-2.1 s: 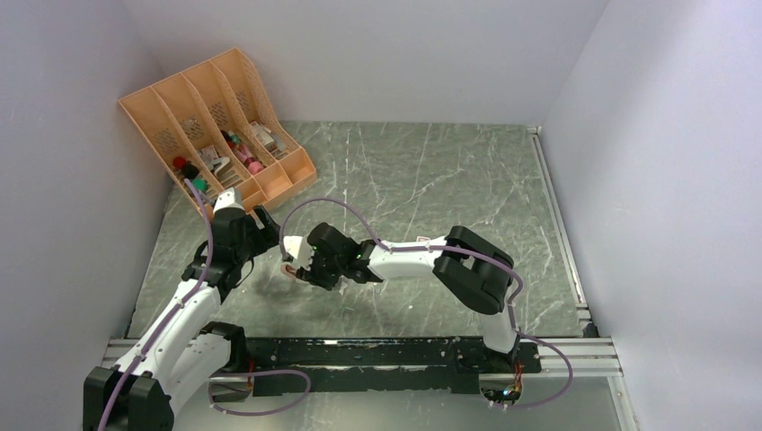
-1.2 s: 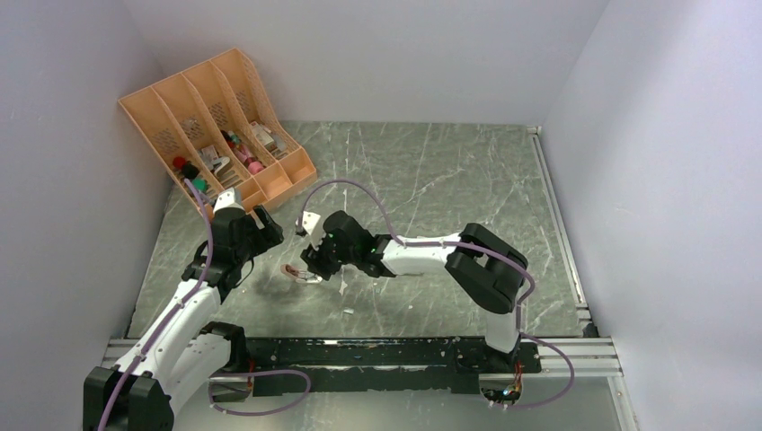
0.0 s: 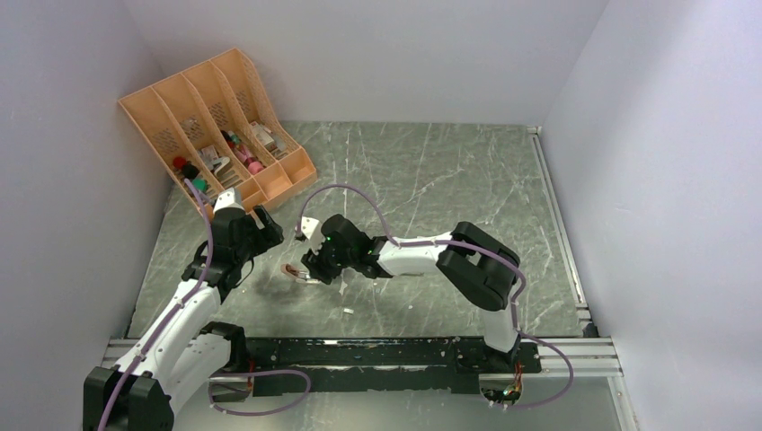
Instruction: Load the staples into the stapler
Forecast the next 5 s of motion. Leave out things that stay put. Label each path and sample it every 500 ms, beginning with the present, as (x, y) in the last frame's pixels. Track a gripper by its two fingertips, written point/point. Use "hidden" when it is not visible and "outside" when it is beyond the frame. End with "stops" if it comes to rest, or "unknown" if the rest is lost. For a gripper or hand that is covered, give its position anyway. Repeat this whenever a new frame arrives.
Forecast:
robot's left gripper: (255, 239)/(280, 228) (257, 237)/(282, 226) (261, 238)/(286, 226) (268, 243)/(290, 230) (276, 252)/(295, 238) (281, 258)/(297, 246) (284, 265)/(298, 254) (298, 265)/(310, 255) (293, 257)/(309, 246) (277, 244)/(297, 233) (280, 228)/(300, 218)
robot's right gripper: (310, 275)/(317, 261) (324, 288)/(328, 271) (321, 288)/(325, 268) (316, 287)/(318, 270) (315, 282)/(316, 273) (314, 281)/(315, 272) (313, 280)/(315, 272) (313, 280)/(315, 271) (313, 279)/(314, 271) (317, 282)/(319, 267) (333, 246)/(341, 227)

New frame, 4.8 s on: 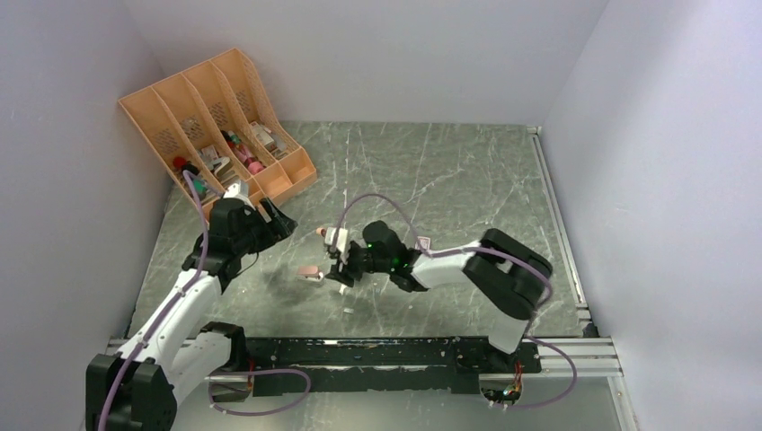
pink mini stapler: (332, 242) (332, 242) (332, 242) (332, 242) (333, 242) (336, 243) (339, 243) (340, 237) (341, 230) (339, 227) (337, 225)
robot's left gripper: (274, 234)/(295, 223) (289, 222)/(310, 214) (298, 220)/(318, 213) (309, 223)/(325, 216) (315, 228)/(329, 222) (321, 234)/(335, 229) (332, 237)/(346, 233) (302, 218)/(317, 210) (318, 233)/(326, 223) (322, 230)/(327, 222) (323, 228)/(328, 220)
robot's right gripper: (325, 275)/(329, 257) (338, 252)/(346, 232) (341, 259)/(348, 240) (343, 251)/(346, 243) (342, 250)/(345, 242) (342, 250)/(345, 242) (342, 249)/(345, 241) (348, 254)/(351, 246) (343, 237)/(347, 229) (339, 234)/(342, 225) (335, 232)/(338, 222)

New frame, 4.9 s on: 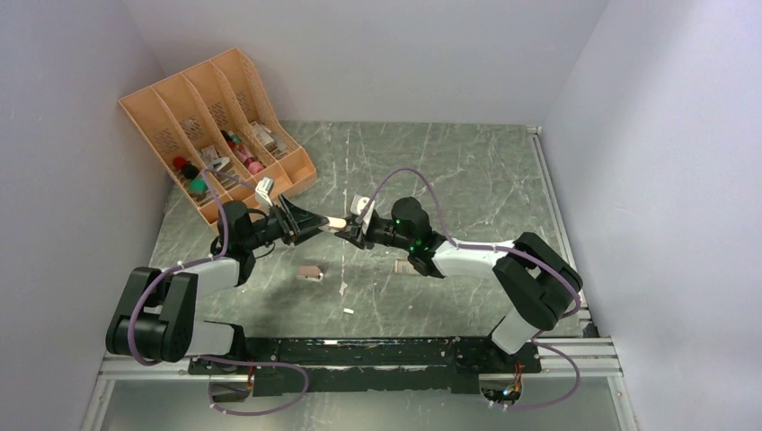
robot's left gripper: (323, 228)/(328, 221) (303, 186)/(318, 201) (315, 204)/(320, 246) (342, 220)/(340, 254) (343, 227)/(342, 237) (338, 225)/(338, 236) (335, 224)/(336, 235) stops
robot's right gripper: (335, 232)/(338, 222) (342, 227)/(345, 217) (349, 238)/(350, 227) (349, 239)/(350, 228) (349, 238)/(350, 226) (348, 245)/(358, 215) (352, 218)/(356, 208) (349, 223)/(350, 215) (345, 219)/(346, 216) (343, 228)/(344, 216) (342, 226)/(343, 217)

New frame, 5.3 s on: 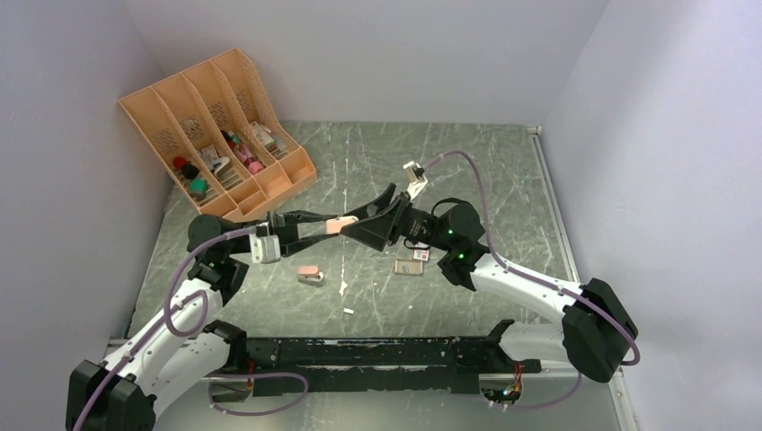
pink mini stapler: (342, 224) (342, 223) (344, 219) (349, 213) (351, 211) (353, 209) (359, 215) (368, 239) (371, 263) (369, 274) (369, 274)
robot's left gripper: (337, 221)/(338, 233) (338, 220)/(339, 232) (339, 217)/(340, 229) (347, 207)/(348, 218) (350, 207)/(351, 219) (350, 205)/(352, 217) (354, 207)/(355, 218) (368, 242)/(368, 251) (366, 271)/(366, 278) (364, 256)/(367, 286) (327, 201)/(350, 230)
robot's right gripper: (341, 228)/(343, 216) (340, 221)/(341, 217) (350, 220)/(355, 207) (359, 201)/(371, 201) (357, 199)/(367, 202) (361, 202)/(363, 202) (375, 202)/(395, 195) (393, 207)/(419, 198) (389, 211)/(417, 202) (387, 212)/(415, 204) (384, 215)/(415, 202)

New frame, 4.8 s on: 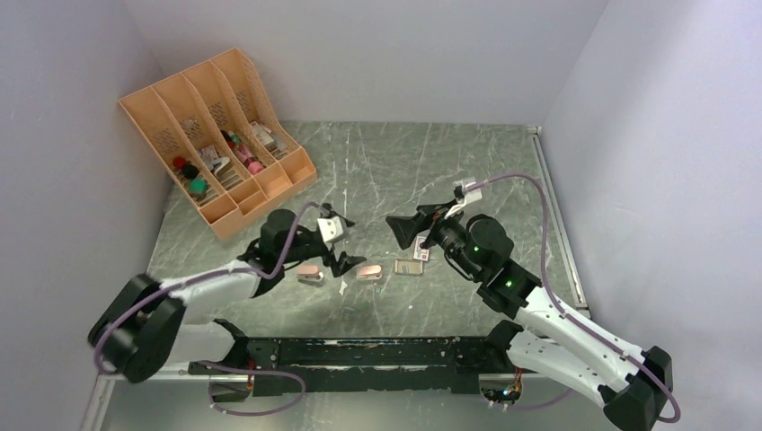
pink mini stapler: (311, 275) (311, 275) (311, 275) (310, 274) (310, 274) (321, 265) (336, 253) (361, 250) (367, 249) stops
robot's left gripper: (356, 226)/(367, 259) (290, 198)/(321, 225) (277, 207)/(309, 234) (276, 206)/(308, 233) (273, 204)/(306, 232) (273, 203)/(306, 231) (301, 207)/(326, 241) (335, 212)/(343, 257) (353, 218)/(354, 261) (358, 228)/(357, 259) (359, 231)/(358, 260)
robot's right gripper: (388, 216)/(417, 206) (356, 248)/(378, 222) (318, 288)/(325, 255) (315, 288)/(322, 259) (312, 281)/(316, 263) (317, 279)/(319, 270) (335, 260)/(338, 250) (365, 260)/(367, 248) (369, 258)/(372, 246) (366, 253)/(369, 241) (365, 253)/(367, 240)

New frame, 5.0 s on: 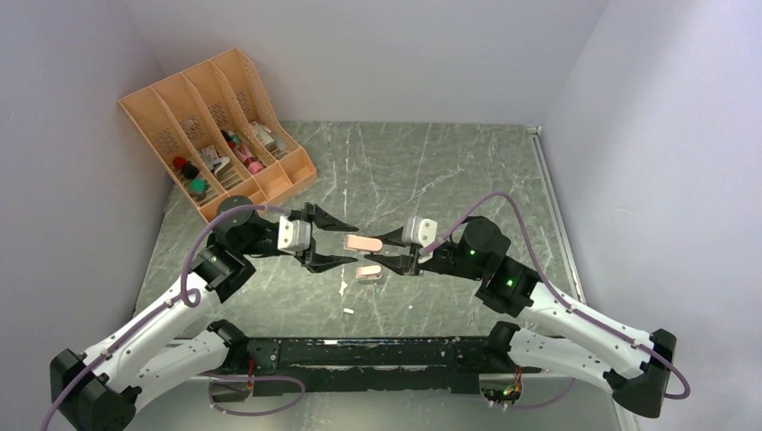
pink mini stapler: (363, 244) (363, 245) (363, 246) (360, 247) (356, 244) (353, 230) (354, 224) (352, 224) (347, 232) (346, 255) (344, 255)
robot's left gripper: (359, 232)/(358, 259) (359, 243)/(358, 255) (359, 241)/(358, 259) (359, 242)/(358, 255) (352, 241)/(352, 255) (352, 224)/(354, 238) (353, 218)/(356, 232) (352, 217)/(355, 231) (345, 231)/(349, 242) (342, 259)/(348, 266) (341, 251)/(350, 259)
robot's right gripper: (365, 253)/(367, 240) (365, 253)/(367, 241) (365, 254)/(367, 242) (363, 265)/(370, 230) (364, 229)/(381, 204) (360, 221)/(370, 211) (357, 219)/(363, 212) (355, 218)/(362, 211) (376, 211)/(400, 199) (381, 217)/(410, 205) (377, 220)/(407, 207)

